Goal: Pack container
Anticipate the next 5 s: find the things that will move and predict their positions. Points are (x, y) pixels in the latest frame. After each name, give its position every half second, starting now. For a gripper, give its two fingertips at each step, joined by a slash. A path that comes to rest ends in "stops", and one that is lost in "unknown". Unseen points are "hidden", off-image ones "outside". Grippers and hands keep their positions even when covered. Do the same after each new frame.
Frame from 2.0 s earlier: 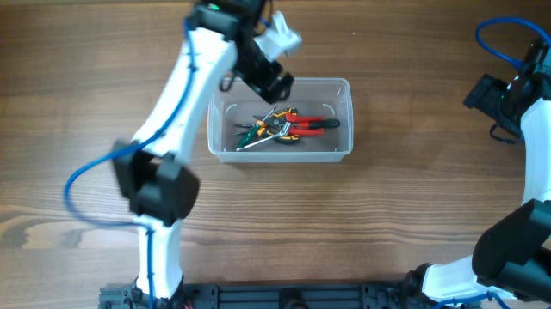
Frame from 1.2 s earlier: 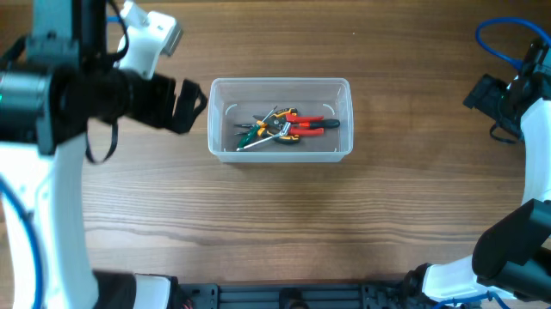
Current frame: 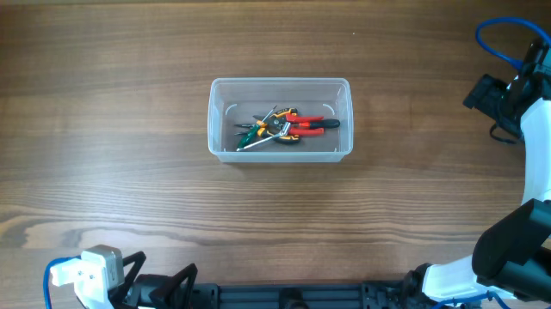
robot's left gripper: (147, 253)/(195, 266) (141, 232)/(195, 254) (133, 175)/(189, 188) (134, 162)/(189, 174) (136, 162)/(185, 164) (141, 161)/(185, 160) (142, 166)/(185, 163) stops
robot's right gripper: (476, 100)/(516, 124) (476, 100)/(516, 124) (476, 100)/(516, 125) (476, 100)/(516, 125) (476, 100)/(516, 125) (476, 100)/(516, 125) (476, 100)/(516, 125) (476, 100)/(516, 125) (476, 100)/(516, 125) (476, 100)/(516, 125) (496, 60)/(539, 86)

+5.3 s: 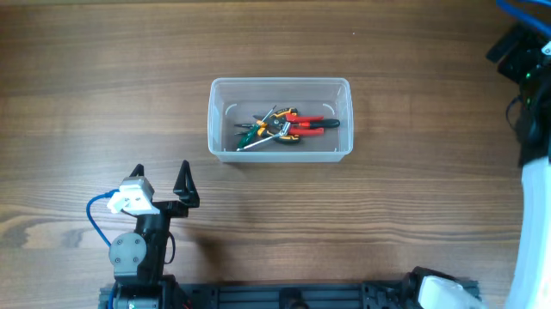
robot's right gripper: (512, 25)/outside (496, 65)/outside (456, 129)/(504, 141) (440, 144)/(488, 151) (428, 147)/(473, 155) (409, 153)/(450, 160) (401, 155)/(444, 158) stops

